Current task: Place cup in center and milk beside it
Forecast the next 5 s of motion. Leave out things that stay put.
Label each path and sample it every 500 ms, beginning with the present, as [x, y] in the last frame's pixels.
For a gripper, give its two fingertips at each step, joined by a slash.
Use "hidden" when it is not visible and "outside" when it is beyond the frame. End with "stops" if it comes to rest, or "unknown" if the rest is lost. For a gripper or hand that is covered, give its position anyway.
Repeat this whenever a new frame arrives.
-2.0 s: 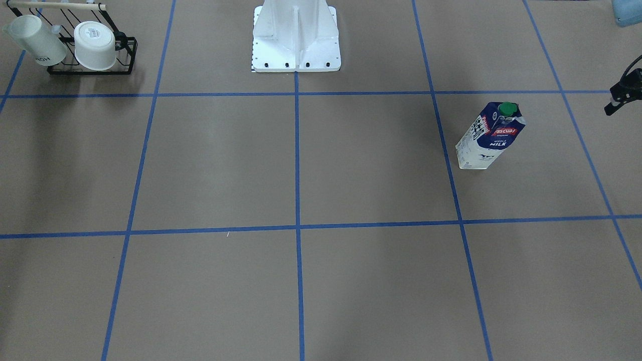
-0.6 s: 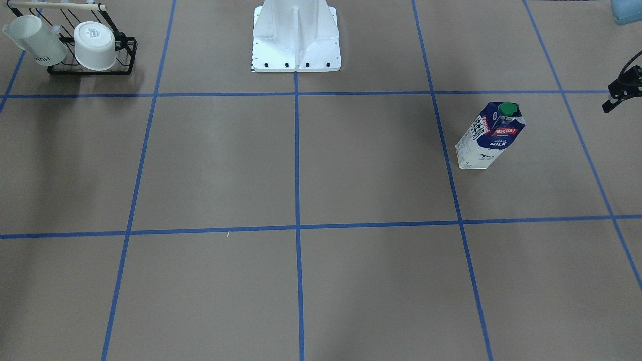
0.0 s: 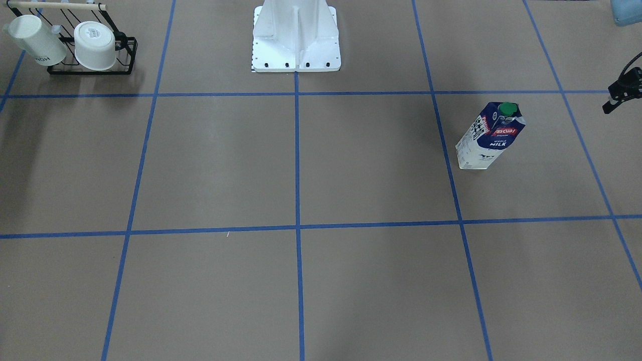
white cup: hidden hidden hidden hidden hidden hidden [13, 188] [95, 193] [211, 201] [286, 209] [301, 216]
robot's right gripper: outside outside outside outside outside outside outside [123, 190]/[120, 190] [224, 202]/[222, 202] [275, 212]/[273, 212] [290, 217]/[283, 217]

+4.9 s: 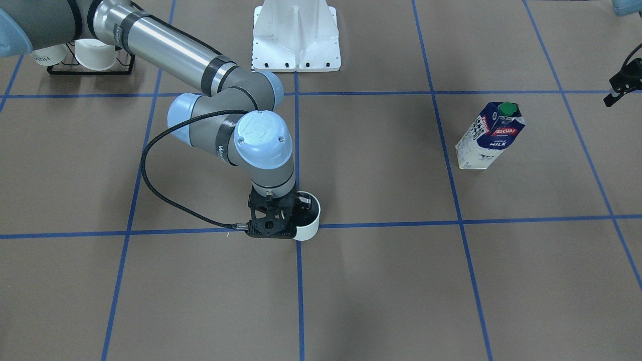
blue and white milk carton: [490, 136] [490, 136] [490, 136] [490, 136] [490, 136] [490, 136] [490, 136] [487, 136] [465, 132] [401, 152] [337, 171]
robot's left gripper: outside/[607, 104] [624, 100]/[587, 97] [570, 91]/[533, 89] [535, 102]/[499, 102] [529, 108]/[492, 109] [524, 117]/[487, 119] [516, 121]/[481, 123] [508, 126]/[484, 127] [479, 120]/[460, 122] [415, 142]/[393, 145] [350, 164]/[329, 164]
robot's right gripper: [285, 217]/[283, 217] [306, 210]/[275, 209] [273, 198]/[234, 196] [240, 187]/[200, 186] [168, 155]/[130, 154] [111, 128]/[71, 126] [76, 118]/[35, 116] [71, 117]/[29, 115] [65, 118]/[23, 115] stops

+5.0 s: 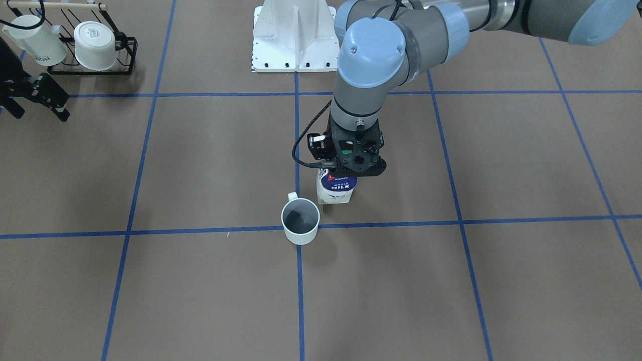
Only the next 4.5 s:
robot's left gripper: [350, 164]/[329, 164] [337, 169]/[316, 169] [361, 156]/[320, 154] [451, 133]/[407, 129] [579, 128]/[532, 122] [627, 130]/[582, 121] [625, 126]/[583, 121] [622, 126]/[581, 123] [621, 130]/[581, 129] [622, 125]/[584, 122]
robot's right gripper: [65, 119]/[23, 116] [66, 119]/[24, 117] [65, 121]/[23, 118] [43, 121]/outside outside outside outside outside outside outside

